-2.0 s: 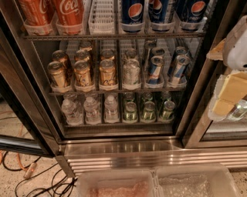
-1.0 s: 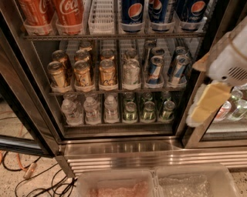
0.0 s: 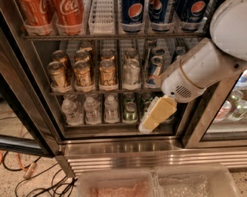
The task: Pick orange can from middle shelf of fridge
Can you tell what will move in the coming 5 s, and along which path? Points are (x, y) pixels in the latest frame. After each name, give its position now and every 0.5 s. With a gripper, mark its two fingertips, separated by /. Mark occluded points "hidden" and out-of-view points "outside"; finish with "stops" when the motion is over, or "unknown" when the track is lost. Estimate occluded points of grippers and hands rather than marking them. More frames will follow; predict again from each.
robot gripper: (142, 131)/(156, 78) (128, 137)/(144, 90) (108, 142)/(127, 99) (93, 143)/(118, 101) (84, 140)/(113, 101) (80, 137)/(111, 99) (73, 133)/(107, 98) (67, 128)/(102, 93) (60, 122)/(96, 89) (58, 119)/(96, 87) (56, 117)/(95, 84)

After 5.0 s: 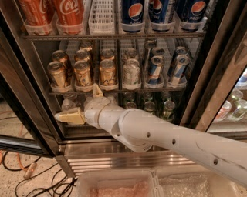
robot gripper: (56, 117)/(95, 84) (54, 112)/(93, 83) (58, 106)/(92, 82) (62, 100)/(92, 80) (64, 97)/(94, 79) (67, 93)/(95, 77) (68, 90)/(96, 72) (69, 85)/(94, 71) (71, 82)/(94, 70) (72, 80)/(93, 70) (73, 79)/(92, 70)

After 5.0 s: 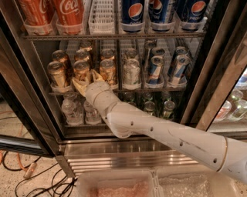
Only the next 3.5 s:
orange LaCroix can: (83, 73) (82, 73) (81, 72) (79, 68) (78, 66) (78, 72) (79, 77) (84, 83)
robot gripper: (73, 79)/(92, 70) (72, 78)/(91, 69) (71, 78)/(90, 68) (69, 74)/(88, 64) (67, 73)/(87, 62) (68, 79)/(88, 67) (69, 86)/(89, 72) (73, 91)/(94, 78)

